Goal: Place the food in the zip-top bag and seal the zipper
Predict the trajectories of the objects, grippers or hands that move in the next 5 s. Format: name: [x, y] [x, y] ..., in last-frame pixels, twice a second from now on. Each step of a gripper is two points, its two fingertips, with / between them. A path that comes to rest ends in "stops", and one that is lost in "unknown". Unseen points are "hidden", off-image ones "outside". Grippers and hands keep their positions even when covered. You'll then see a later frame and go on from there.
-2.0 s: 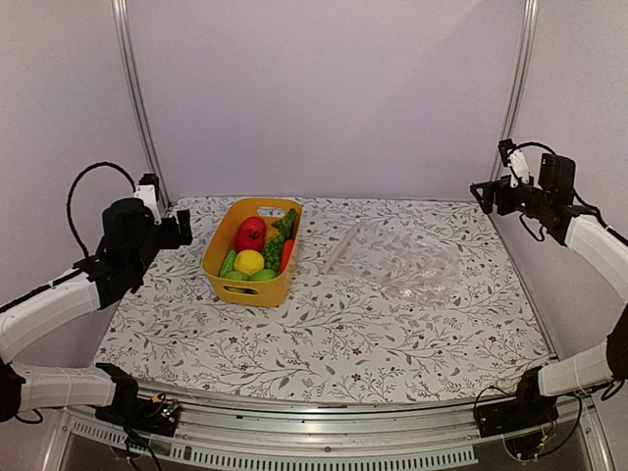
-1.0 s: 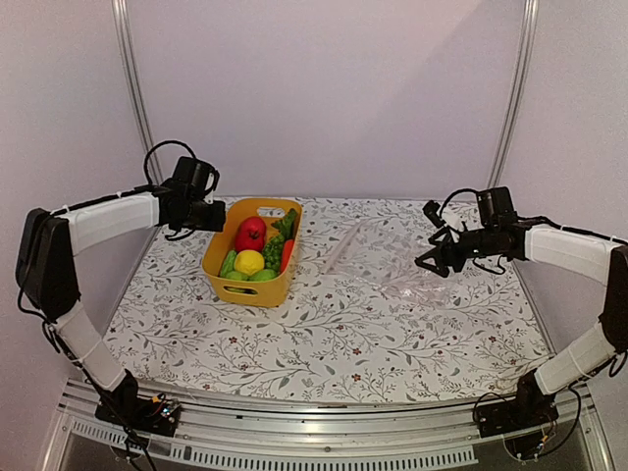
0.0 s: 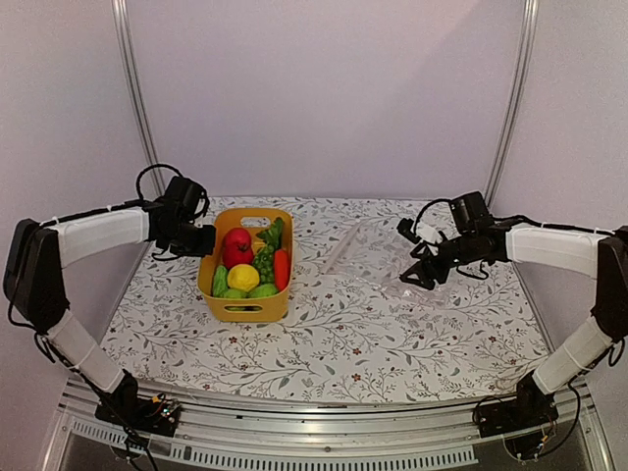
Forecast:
yellow plastic basket: [247, 266] [250, 285] [251, 294] stops
clear zip-top bag: [394, 263] [394, 263] [397, 257] [401, 250] [408, 279] [409, 287] [407, 283] [411, 255] [380, 178] [376, 190] [374, 199]
yellow lemon: [242, 279] [246, 299] [247, 308] stops
red tomato: [238, 254] [244, 272] [247, 281] stops
green grape bunch: [264, 266] [270, 287] [273, 296] stops
red apple: [237, 240] [247, 256] [252, 264] stops
robot's left gripper: [210, 249]/[210, 249] [213, 272]/[223, 272] [199, 240]/[218, 240] [231, 202]/[250, 217] [301, 217]/[310, 240] [334, 257]/[337, 281] [349, 273]/[350, 282] [357, 256]/[357, 256] [342, 188]/[342, 188] [364, 192]/[364, 192] [366, 194]/[366, 194]
robot's right gripper: [402, 278]/[412, 256] [365, 298]/[374, 270] [371, 282]/[375, 270] [396, 229]/[396, 229] [422, 256]/[422, 255] [422, 259]/[422, 258] [420, 258]/[420, 257] [427, 209]/[434, 186] [420, 167]/[435, 149] [402, 180]/[418, 164] [378, 201]/[392, 188]

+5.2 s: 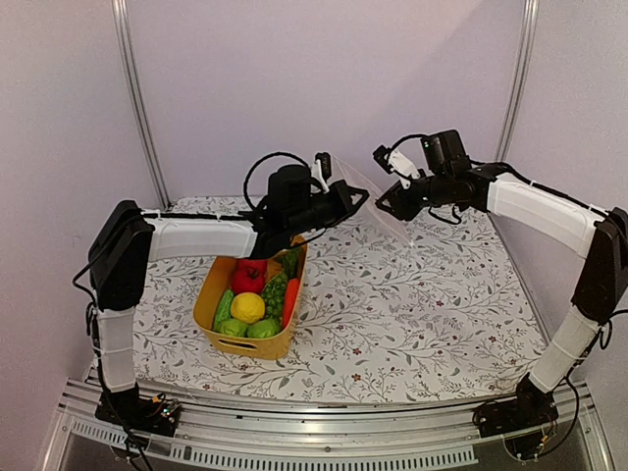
clear zip-top bag: [373, 203] [388, 201] [396, 197] [398, 199] [392, 203] [388, 205] [394, 206] [409, 195] [422, 189] [427, 210] [421, 222]
robot's left gripper: [367, 195]/[367, 195] [365, 214]/[365, 213] [359, 214]/[374, 212] [362, 187]/[387, 187] [352, 202]/[387, 190] [345, 208]/[375, 192] [336, 239]/[365, 225] [356, 197]/[391, 192] [318, 208]/[356, 216] [244, 232]/[277, 240] [239, 275]/[268, 281]
robot's right gripper: [378, 205]/[389, 195] [410, 170]/[410, 170] [410, 185]/[410, 185] [404, 189]/[404, 188] [395, 192]/[395, 192] [392, 198]/[392, 198] [417, 184]/[418, 184] [424, 179]/[424, 179] [458, 166]/[458, 166] [455, 185]/[455, 185] [420, 220]/[421, 220]

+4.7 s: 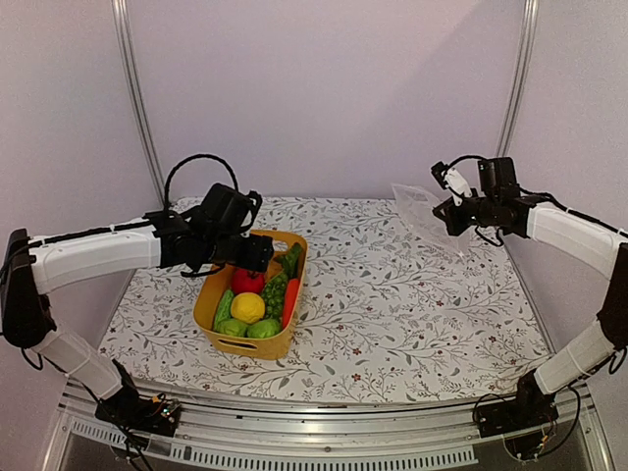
clear zip-top bag: [429, 219] [416, 225] [412, 226] [412, 226] [412, 226] [414, 227] [417, 228] [427, 233] [430, 235] [425, 227] [423, 226]
yellow lemon: [247, 308] [247, 308] [248, 309] [250, 300] [312, 256] [372, 225] [389, 230] [392, 217] [449, 249] [450, 245] [447, 244]
robot's left gripper: [245, 247]/[274, 254] [238, 294]/[267, 301] [237, 303]/[265, 312] [240, 295]/[264, 303] [288, 245]/[314, 253] [360, 221]/[384, 227] [377, 229]/[400, 232] [376, 217]/[400, 214] [369, 217]/[408, 214] [340, 188]/[385, 191] [270, 244]/[313, 258]
robot's right gripper: [435, 211]/[436, 211] [418, 221]/[419, 221] [417, 222]/[417, 222] [417, 223]/[417, 222] [417, 223]/[417, 223] [415, 224]/[416, 224] [414, 224]/[415, 224] [411, 225]/[411, 225] [414, 223]/[414, 223] [420, 218]/[420, 218] [421, 218]/[422, 217]

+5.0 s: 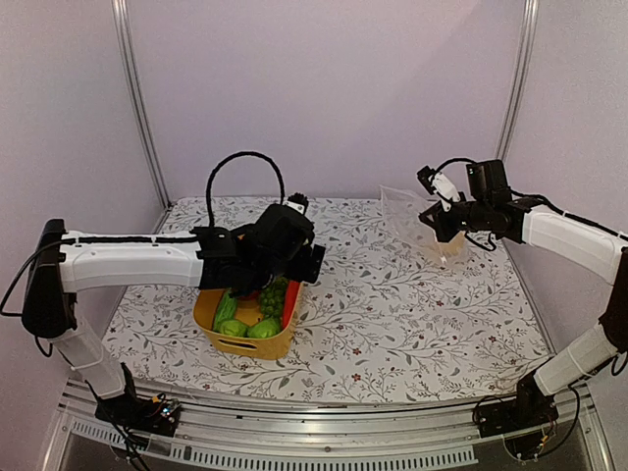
clear zip-top bag: [423, 226] [423, 226] [423, 226] [423, 226] [423, 226] [423, 226] [423, 226] [423, 226] [413, 211] [412, 217] [412, 220]
yellow lemon: [447, 244] [447, 244] [447, 244] [447, 244] [447, 244] [447, 244] [447, 244] [447, 244] [424, 238] [407, 241] [406, 243]
red tomato: [247, 284] [247, 284] [247, 284] [247, 284] [246, 284] [245, 285] [243, 284] [257, 247] [303, 216] [363, 182] [399, 183]
robot's left gripper: [274, 241]/[317, 254] [233, 256]/[273, 270] [226, 263]/[262, 272] [234, 270]/[265, 279] [237, 274]/[263, 282] [234, 274]/[263, 283] [228, 278]/[259, 290] [241, 251]/[272, 262] [284, 215]/[317, 228] [353, 176]/[387, 190] [386, 179]/[419, 189]
robot's right gripper: [421, 218]/[421, 217] [422, 217]/[422, 217] [422, 218]/[422, 218] [422, 218]/[422, 218] [422, 218]/[422, 218] [422, 219]/[422, 219] [422, 219]/[422, 219] [422, 219]/[422, 219] [424, 193]/[424, 192] [424, 196]/[424, 196] [420, 192]/[420, 192]

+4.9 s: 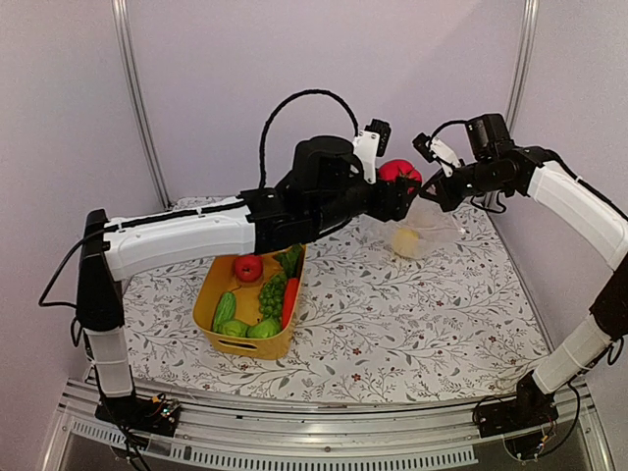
clear zip-top bag: [412, 220] [412, 220] [417, 223] [420, 218] [423, 213] [436, 194] [436, 206] [430, 219] [431, 220] stops
yellow lemon: [406, 242] [407, 246] [426, 255] [424, 255] [423, 254] [436, 234] [443, 231] [443, 235] stops
red tomato: [398, 180] [402, 194] [404, 230] [404, 233] [403, 236] [416, 216] [421, 215] [421, 221] stops
robot's left gripper: [384, 176]/[418, 186] [385, 191]/[418, 200] [370, 187]/[411, 199] [354, 160]/[401, 174] [320, 197]/[364, 216] [267, 219]/[310, 236] [250, 263]/[279, 274] [246, 260]/[267, 266] [264, 255]/[283, 261] [268, 266]/[282, 271] [273, 274]/[279, 276]
robot's right gripper: [420, 194]/[420, 194] [418, 194]/[419, 194] [419, 195]/[419, 195] [424, 193]/[425, 193] [441, 179]/[441, 179] [466, 140]/[466, 140] [447, 192]/[447, 191] [439, 204]/[440, 204] [441, 205]/[441, 205] stops

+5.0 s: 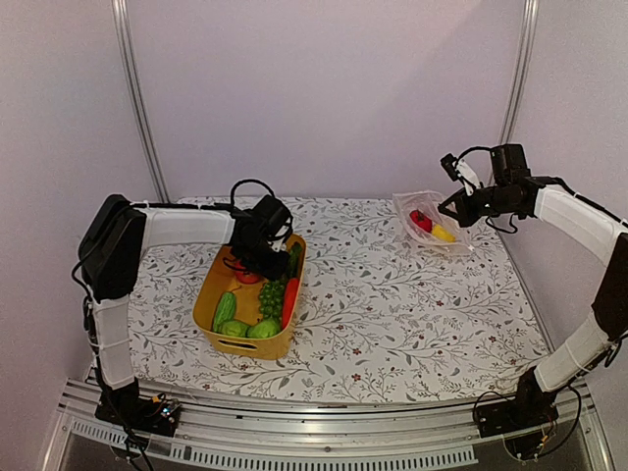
clear zip-top bag: [432, 224] [432, 224] [432, 221] [432, 218] [432, 219] [432, 221] [431, 223] [430, 228] [430, 231] [438, 218] [455, 208]
yellow lemon: [442, 236] [442, 236] [442, 236] [440, 238] [438, 241] [436, 244] [435, 247] [433, 249] [432, 248] [438, 243] [455, 233]
red tomato: [420, 223] [420, 223] [421, 222] [417, 228] [412, 235] [410, 238] [409, 240] [406, 243] [403, 246] [406, 243] [426, 233]
green grape bunch: [273, 296] [271, 296] [268, 282] [261, 259] [288, 228] [348, 203] [403, 190] [422, 213] [418, 259] [430, 254] [450, 244]
robot's left gripper: [273, 274]/[279, 276] [274, 273]/[274, 273] [268, 251]/[268, 251] [260, 227]/[260, 227] [281, 205]/[281, 205] [353, 162]/[353, 162] [411, 144]/[411, 144] [425, 174]/[425, 174] [413, 171]/[436, 182] [374, 158]/[401, 171] [322, 220]/[345, 234]
robot's right gripper: [441, 209]/[441, 209] [441, 209]/[441, 209] [441, 208]/[441, 208] [443, 194]/[443, 193] [442, 193]/[443, 192] [441, 195]/[441, 194] [438, 195]/[438, 195] [437, 191]/[437, 191] [436, 191]/[437, 191] [453, 167]/[453, 167] [470, 162]/[470, 162]

